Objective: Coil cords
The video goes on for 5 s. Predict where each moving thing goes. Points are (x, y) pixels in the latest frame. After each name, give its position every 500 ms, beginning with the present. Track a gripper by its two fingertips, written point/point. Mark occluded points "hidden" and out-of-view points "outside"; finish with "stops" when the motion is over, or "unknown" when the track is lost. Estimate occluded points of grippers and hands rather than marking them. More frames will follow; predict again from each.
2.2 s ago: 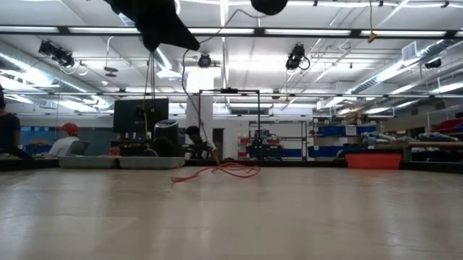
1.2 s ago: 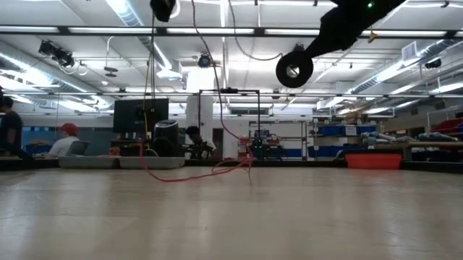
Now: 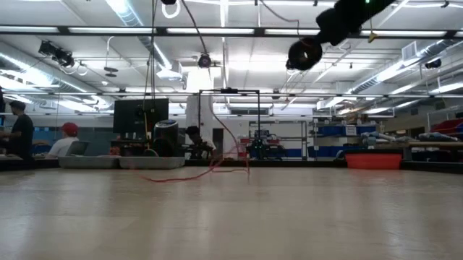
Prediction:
black spool: (305, 54) (316, 71) (326, 50) (343, 56) (332, 46) (313, 25) (312, 69) (315, 96) (307, 56) (299, 17) hidden
red cord: (214, 137) (206, 151) (203, 137) (205, 138) (200, 141) (190, 144) (196, 144) (172, 142) (182, 154) (191, 166) (197, 168)
robot's left gripper: outside outside (165, 49)/(165, 49) (161, 51)/(161, 51) (164, 58)/(164, 58) (175, 32)/(175, 32) outside outside outside (186, 26)/(184, 22) (228, 22)/(230, 12)
robot's right gripper: (313, 45)/(313, 45) (322, 61)/(322, 61) (331, 41)/(331, 41) (356, 60)/(356, 60) (321, 0)/(321, 0) (322, 19)/(322, 19) (318, 58)/(318, 58) (321, 85)/(321, 85) (332, 69)/(332, 69) outside outside

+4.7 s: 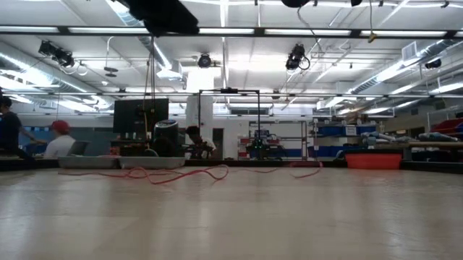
black spool: (295, 1) hidden hidden hidden hidden (250, 53) (256, 19) (267, 38) (273, 40) (275, 16) (281, 13)
red cord: (195, 170) (198, 167) (202, 164) (205, 160) (205, 160) (204, 160) (187, 162) (193, 161) (196, 160) stops
robot's left gripper: (200, 32)/(199, 25) (234, 19)/(239, 8) (239, 33)/(246, 24) (237, 37)/(243, 30) (236, 42)/(236, 42) (225, 3)/(225, 3) (185, 57)/(185, 57) (224, 26)/(224, 26) outside (191, 45)/(191, 45) (197, 57)/(197, 57)
robot's right gripper: outside outside outside outside (254, 3)/(254, 3) (261, 44)/(261, 44) (270, 8)/(270, 8) (277, 7)/(277, 7) (289, 56)/(289, 56) (289, 28)/(289, 28) outside

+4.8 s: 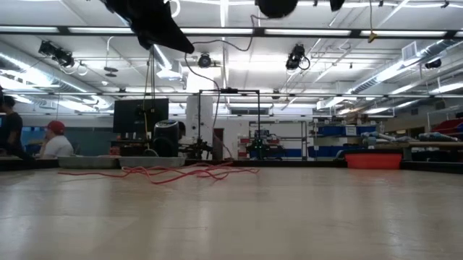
black spool: (276, 1) (288, 30) (300, 59) (295, 30) (286, 14) (280, 18) (281, 33) (295, 73) (303, 73) (298, 53) (293, 33)
red cord: (195, 157) (199, 156) (202, 155) (197, 156) (196, 158) (199, 160) (201, 160) (203, 158) stops
robot's left gripper: (194, 51)/(194, 51) (203, 36)/(203, 36) outside (193, 41)/(193, 41) (212, 30)/(212, 30) (227, 47)/(227, 47) (230, 33)/(230, 33) outside (215, 2)/(215, 2) (201, 53)/(201, 52) (207, 67)/(207, 67)
robot's right gripper: outside (294, 6)/(294, 6) (310, 54)/(310, 54) (308, 29)/(308, 29) outside (286, 3)/(286, 3) (290, 26)/(290, 26) (304, 69)/(304, 69) (316, 64)/(316, 64) (307, 23)/(307, 23) (300, 14)/(300, 14)

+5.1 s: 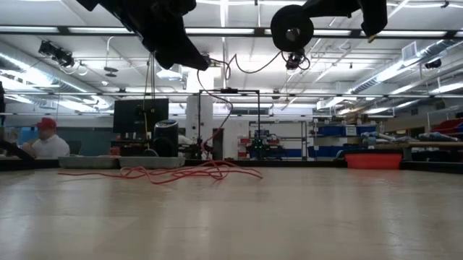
black spool: (292, 29) (280, 38) (268, 47) (259, 49) (256, 33) (252, 18) (250, 19) (250, 19) (251, 20) (250, 21) (246, 20)
robot's left gripper: (207, 68)/(207, 67) (219, 57)/(221, 49) (233, 38)/(235, 32) (232, 48)/(234, 50) (229, 52)/(233, 51) (229, 51)/(235, 46) (231, 48)/(240, 38) (233, 50)/(233, 50) (245, 26)/(245, 25) (234, 48)/(234, 48) (251, 45)/(251, 45)
robot's right gripper: (300, 14)/(300, 14) (301, 12)/(301, 12) (279, 42)/(279, 42) (264, 35)/(264, 35) (267, 16)/(267, 16) (265, 5)/(265, 5) (262, 4)/(262, 4) (263, 4)/(263, 4) (262, 14)/(262, 14) (263, 10)/(263, 10) (259, 14)/(259, 14)

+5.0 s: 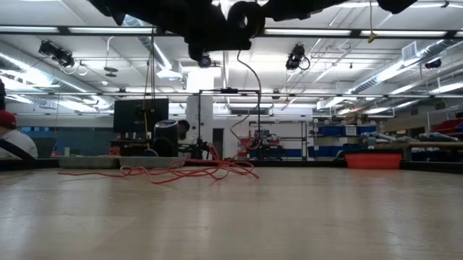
black spool: (246, 20) (254, 53) (260, 49) (253, 20) (249, 5) (252, 14) (256, 27) (260, 41) (263, 28) (273, 40) (275, 65)
red cord: (206, 160) (206, 157) (206, 157) (204, 157) (206, 156) (209, 156) (212, 156) (214, 157) (213, 155) stops
robot's left gripper: (251, 45)/(251, 45) (253, 1)/(253, 1) (221, 28)/(221, 28) (210, 47)/(210, 47) (229, 45)/(229, 45) (251, 40)/(251, 40) (257, 21)/(257, 21) (249, 49)/(249, 49) (231, 81)/(231, 81) (228, 67)/(228, 67) (234, 27)/(234, 27)
robot's right gripper: (259, 14)/(259, 14) (265, 43)/(265, 43) (270, 37)/(270, 37) (267, 8)/(267, 8) outside (267, 16)/(267, 16) (269, 28)/(269, 28) (269, 29)/(269, 29) (271, 7)/(271, 7) (283, 29)/(283, 29) (285, 57)/(285, 57)

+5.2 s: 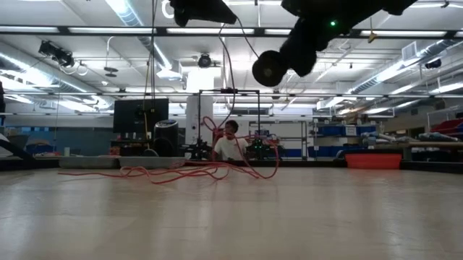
black spool: (270, 69) (255, 49) (251, 29) (258, 33) (260, 36) (260, 48) (257, 49) (258, 50) (266, 49) (267, 38) (268, 30)
robot's left gripper: (236, 20)/(236, 20) (258, 26)/(258, 26) (257, 68)/(257, 68) (231, 72)/(231, 72) (222, 65)/(222, 65) (241, 32)/(241, 32) (247, 24)/(247, 24) (249, 16)/(254, 15) (232, 53)/(237, 51) (231, 80)/(237, 76) (236, 93)/(242, 89)
robot's right gripper: (277, 56)/(277, 56) (265, 37)/(265, 37) (260, 21)/(260, 21) (274, 27)/(274, 27) (273, 22)/(273, 22) (276, 48)/(276, 48) (271, 48)/(271, 48) (272, 49)/(272, 49) (283, 43)/(283, 43) (286, 32)/(286, 32) (284, 28)/(284, 28)

